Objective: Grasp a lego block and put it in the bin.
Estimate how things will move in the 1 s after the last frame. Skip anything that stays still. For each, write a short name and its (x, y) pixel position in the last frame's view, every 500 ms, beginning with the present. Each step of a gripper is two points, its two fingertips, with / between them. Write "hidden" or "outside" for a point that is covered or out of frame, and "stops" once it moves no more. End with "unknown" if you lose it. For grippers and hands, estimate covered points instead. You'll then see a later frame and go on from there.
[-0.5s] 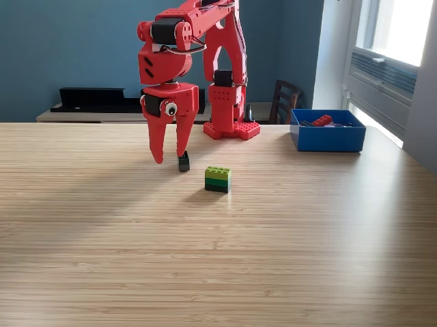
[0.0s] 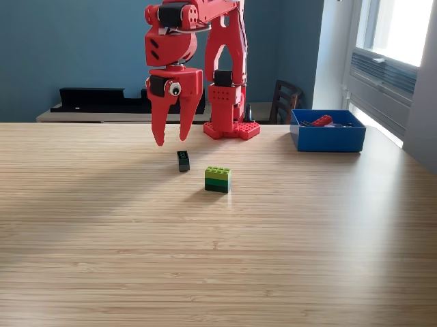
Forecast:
gripper: (181, 144)/(165, 147) (188, 147)/(173, 150) (190, 158)/(172, 163)

